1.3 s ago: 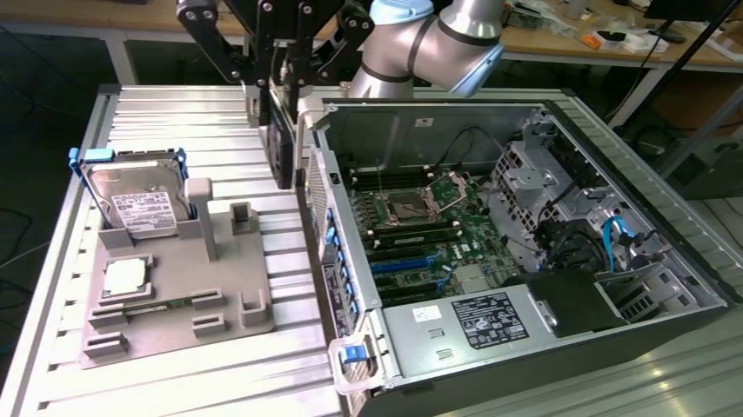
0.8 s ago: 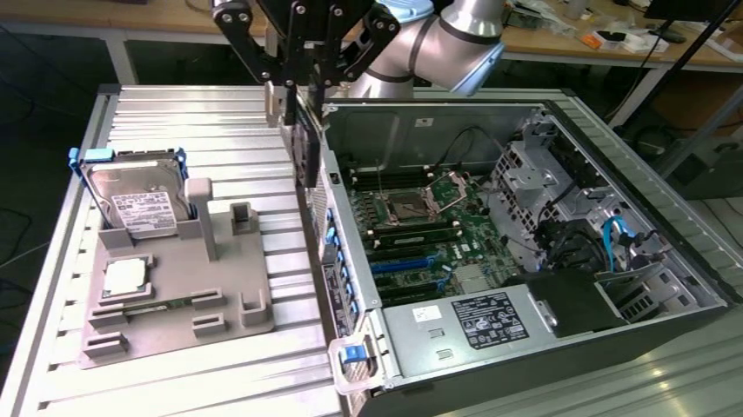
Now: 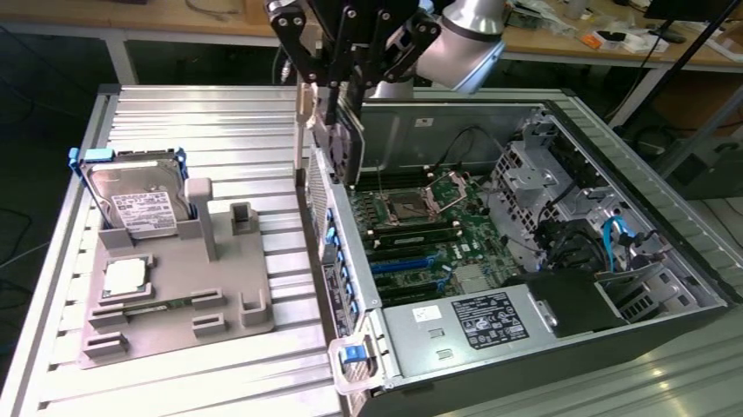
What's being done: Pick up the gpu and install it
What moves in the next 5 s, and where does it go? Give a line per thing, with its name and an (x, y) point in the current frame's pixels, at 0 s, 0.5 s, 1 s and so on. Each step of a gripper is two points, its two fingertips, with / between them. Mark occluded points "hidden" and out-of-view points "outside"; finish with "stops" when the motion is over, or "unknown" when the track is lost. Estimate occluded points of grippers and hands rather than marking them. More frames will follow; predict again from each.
graphics card with black fan: (338, 130) (352, 130) (372, 129) (390, 128) (405, 128) (421, 127) (437, 127) (453, 126) (467, 126) (477, 126) (479, 126)
gripper: (345, 117)/(327, 118) (363, 117)/(346, 118) (380, 117)/(363, 118) (401, 117)/(385, 118) (418, 117)/(403, 118) (435, 117)/(420, 118) (453, 117)/(439, 118) (473, 117)/(459, 118) (490, 117)/(477, 118) (501, 117)/(488, 118) (502, 117)/(489, 118)

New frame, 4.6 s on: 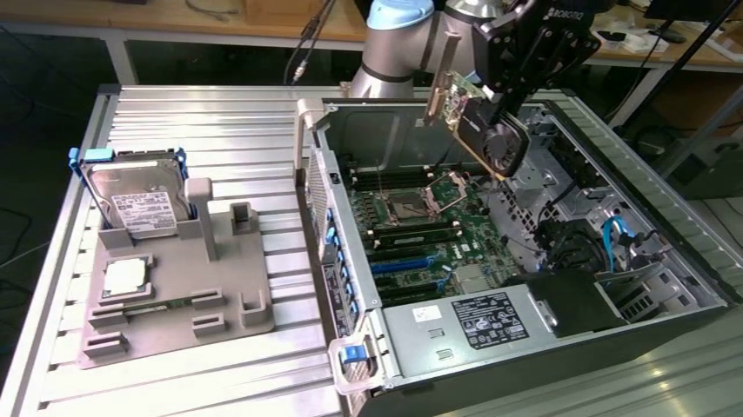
graphics card with black fan: (479, 126) (479, 126) (479, 126) (478, 127) (477, 128) (476, 130) (474, 133) (472, 136) (471, 140) (469, 143) (468, 147)
gripper: (501, 117)/(488, 118) (502, 117)/(490, 119) (502, 117)/(491, 120) (502, 117)/(492, 121) (503, 117)/(494, 121) (503, 118)/(496, 123) (502, 121)/(496, 127) (500, 125)/(495, 132) (498, 129)/(494, 137) (496, 133)/(494, 141) (494, 136)/(493, 145)

